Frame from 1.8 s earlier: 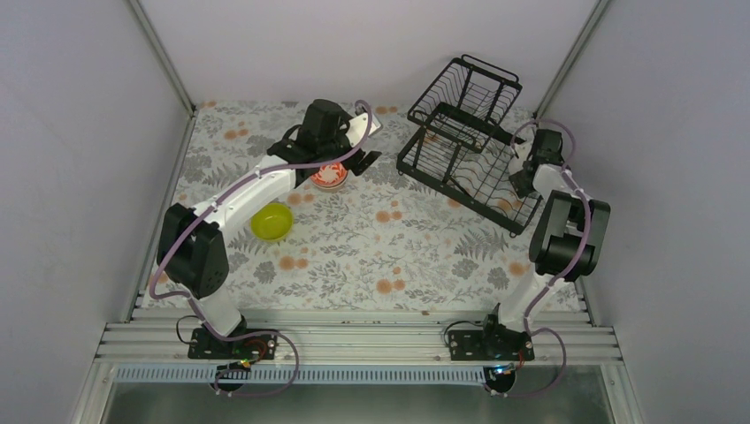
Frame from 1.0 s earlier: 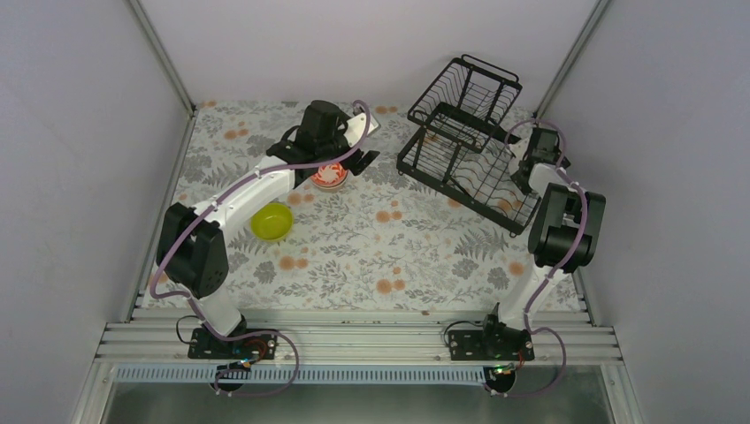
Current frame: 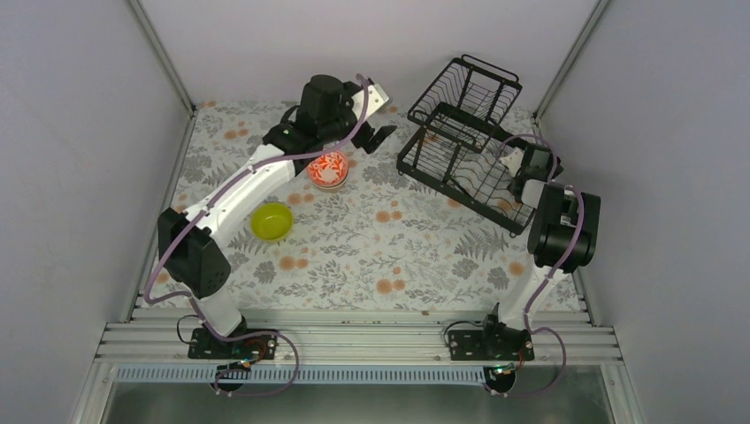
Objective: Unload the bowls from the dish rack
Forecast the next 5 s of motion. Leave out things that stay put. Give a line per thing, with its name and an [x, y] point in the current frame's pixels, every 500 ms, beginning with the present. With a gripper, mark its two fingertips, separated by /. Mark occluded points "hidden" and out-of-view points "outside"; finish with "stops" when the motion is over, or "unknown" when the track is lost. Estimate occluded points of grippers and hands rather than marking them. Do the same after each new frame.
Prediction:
robot's left gripper: [372, 94]/[395, 128] [420, 91]/[435, 121] [447, 107]/[447, 108] [445, 115]/[445, 115] [429, 102]/[443, 139] [415, 109]/[427, 146] [385, 124]/[408, 154] [406, 151]/[422, 170] [419, 156]/[427, 165] [420, 152]/[424, 156] [417, 153]/[422, 157]

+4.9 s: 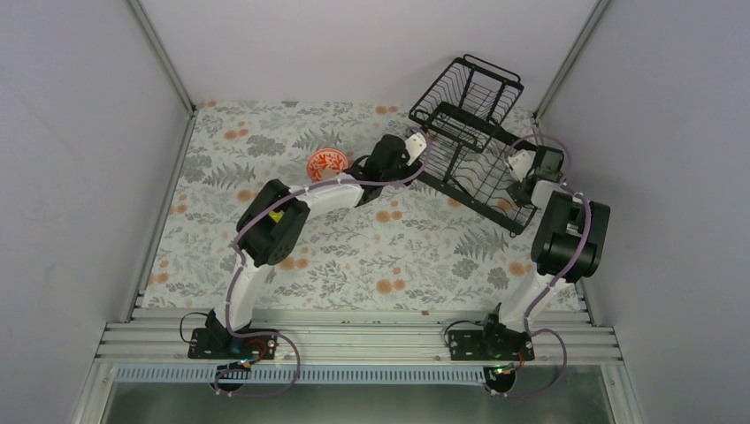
robot's left gripper: [419, 154]/[420, 155] [409, 151]/[423, 161] [404, 143]/[427, 158] [415, 147]/[422, 152] [417, 150]/[420, 152] [404, 151]/[407, 153] stops
robot's right gripper: [520, 192]/[550, 173] [519, 190]/[550, 173] [520, 186]/[551, 169] [522, 183]/[553, 167] [522, 182]/[554, 166] [526, 178]/[559, 161] [516, 187]/[543, 164] [514, 192]/[538, 167] [509, 190]/[529, 164] stops

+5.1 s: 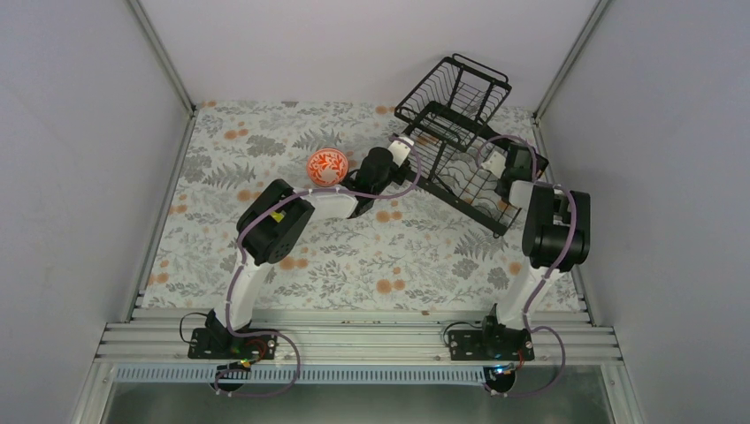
white bowl: hidden hidden hidden hidden hidden [523, 149] [517, 143] [475, 139] [378, 180] [305, 213] [284, 220]
robot's left gripper: [405, 147]/[407, 149] [406, 146]/[408, 148] [406, 146]/[409, 148] [408, 144]/[411, 146] [409, 144]/[412, 146] [408, 132]/[421, 140] [387, 129]/[416, 149] [329, 91]/[370, 114] [264, 93]/[305, 120] [205, 106]/[248, 131] [154, 120]/[201, 136]
robot's right gripper: [514, 186]/[533, 159] [518, 181]/[530, 163] [529, 164]/[538, 155] [539, 164]/[540, 163] [539, 168]/[540, 167] [558, 135]/[559, 134] [550, 141]/[551, 140] [496, 122]/[497, 121] [372, 153]/[372, 152] [313, 207]/[313, 206] [295, 198]/[295, 197]

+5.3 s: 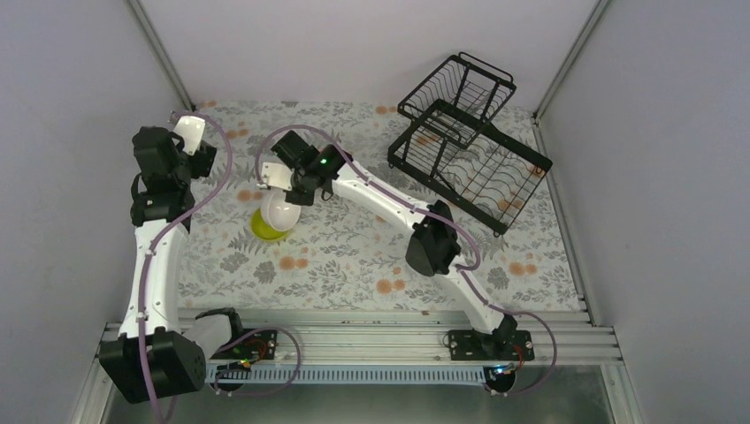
black wire dish rack: [465, 142] [465, 142] [465, 142] [465, 142] [465, 142] [466, 142] [469, 140] [476, 135] [476, 135] [477, 134] [485, 126]
robot's left gripper: [154, 129]/[201, 143] [160, 134]/[206, 148] [166, 138]/[210, 151] [186, 136]/[228, 150] [203, 124]/[242, 138] [212, 124]/[250, 140] [215, 132]/[253, 147] [217, 137]/[254, 152] stops
robot's right gripper: [290, 190]/[290, 189] [291, 198]/[291, 194] [287, 204]/[289, 187] [369, 113]/[383, 93] [444, 189]/[445, 189] [488, 232]/[489, 231] [502, 233]/[503, 233] [509, 210]/[510, 210] [510, 211]/[511, 211] [524, 221]/[524, 221] [533, 206]/[534, 206]

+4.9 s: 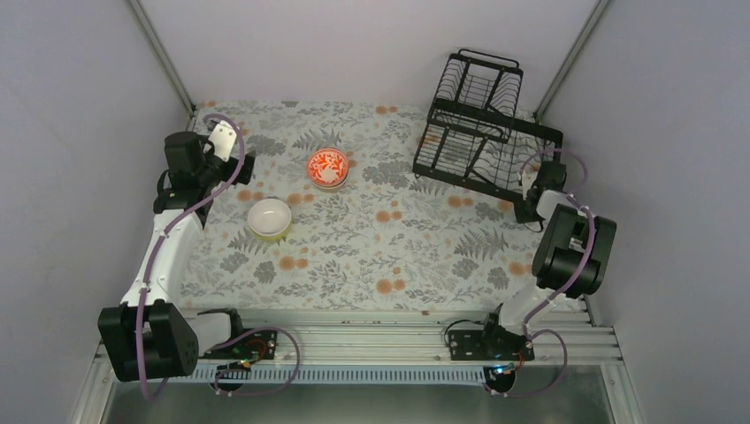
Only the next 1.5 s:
robot's right gripper: [531, 212]/[532, 211] [542, 178]/[543, 178] [554, 168]/[555, 168] [514, 164]/[557, 153]

